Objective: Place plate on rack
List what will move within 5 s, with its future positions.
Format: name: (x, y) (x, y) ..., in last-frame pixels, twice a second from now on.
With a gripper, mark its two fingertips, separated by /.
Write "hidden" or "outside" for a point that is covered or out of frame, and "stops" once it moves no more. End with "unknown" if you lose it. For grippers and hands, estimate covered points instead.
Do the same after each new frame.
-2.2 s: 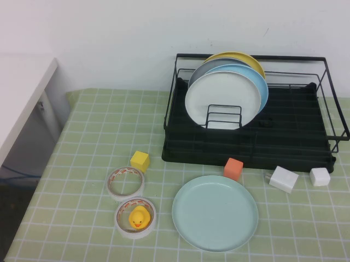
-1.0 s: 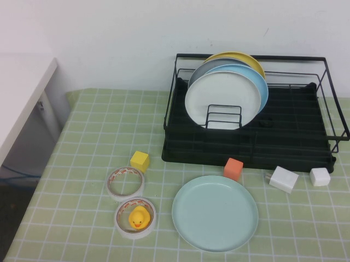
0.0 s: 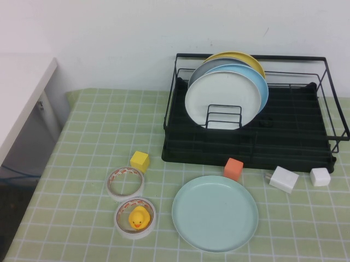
pale green plate: (215, 213) (215, 213) (215, 213) (215, 213) (215, 213) (220, 219) (229, 210) (235, 165) (249, 137) (250, 134) (249, 120)
robot's left gripper: outside (11, 214)/(11, 214) (123, 187)/(134, 190) (162, 205)/(185, 206) (171, 208)/(192, 210) (187, 218)/(200, 222) (187, 217)/(187, 217) (186, 162)/(186, 162) (208, 122)/(209, 122) (206, 121)/(206, 121) (203, 120)/(207, 120)
robot's right gripper: outside outside outside outside outside outside outside outside (344, 181)/outside (278, 130)/(289, 134) (274, 120)/(277, 120)

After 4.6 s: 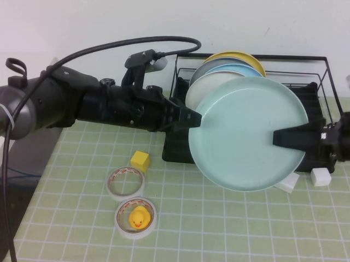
pale green plate: (249, 134) (249, 117) (246, 97) (242, 77) (236, 66) (218, 86) (222, 99) (226, 109) stops
robot's left gripper: (205, 121)/(205, 121) (199, 119)/(210, 119) (125, 96)/(129, 95) (58, 113)/(58, 113) (35, 161)/(35, 161) (38, 174)/(38, 174) (36, 183)/(36, 183) (32, 196)/(32, 196) outside outside (4, 255)/(5, 255)
robot's right gripper: (273, 137)/(283, 141) (275, 112)/(277, 111) (283, 57)/(286, 54) (271, 37)/(274, 32) (256, 60)/(258, 56) (235, 75)/(237, 71) (238, 82)/(240, 77) (244, 79)/(251, 68) (300, 4)/(300, 3) (290, 11)/(290, 10) outside

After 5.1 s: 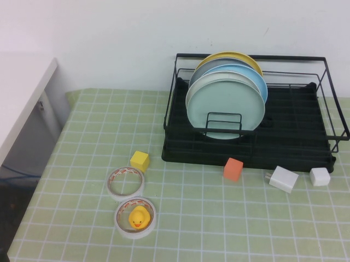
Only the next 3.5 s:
robot's left gripper: (4, 255)/(5, 255) (5, 255)/(5, 255) (5, 255)/(5, 255) (5, 255)/(5, 255) (5, 255)/(5, 255) (5, 255)/(5, 255) outside outside

